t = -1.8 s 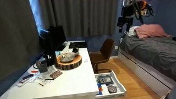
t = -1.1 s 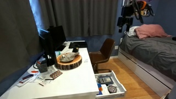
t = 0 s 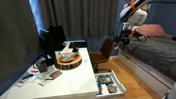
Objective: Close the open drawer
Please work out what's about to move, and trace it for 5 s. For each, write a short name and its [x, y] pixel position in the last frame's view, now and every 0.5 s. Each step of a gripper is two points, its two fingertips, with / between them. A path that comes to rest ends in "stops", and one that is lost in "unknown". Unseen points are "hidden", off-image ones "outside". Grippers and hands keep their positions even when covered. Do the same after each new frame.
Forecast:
white desk drawer: [108, 85] [108, 85] [108, 85] [108, 85] [108, 85] [108, 85] [108, 85] [108, 85] [108, 85] [108, 85] [104, 86]
gripper: [123, 48]/[116, 47] [124, 56]/[116, 53] [127, 64]/[120, 62] [127, 64]/[120, 63] [124, 66]/[117, 64] [119, 70]/[114, 67] [117, 69]/[115, 68] [117, 71]/[117, 71] [117, 75]/[117, 74] [115, 75]/[115, 75] [114, 76]/[114, 76]

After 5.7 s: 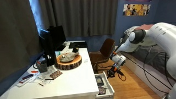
white desk drawer: [99, 86] [93, 87] [89, 87] [87, 88] [84, 88] stops
gripper: [107, 79]/[107, 79] [102, 82]/[102, 82] [100, 84]/[99, 84] [97, 86]/[97, 86] [95, 87]/[95, 87] [94, 88]/[94, 88] [93, 89]/[93, 89] [94, 81]/[94, 81] [106, 74]/[104, 73] [120, 70]/[115, 69] [128, 67]/[124, 66]

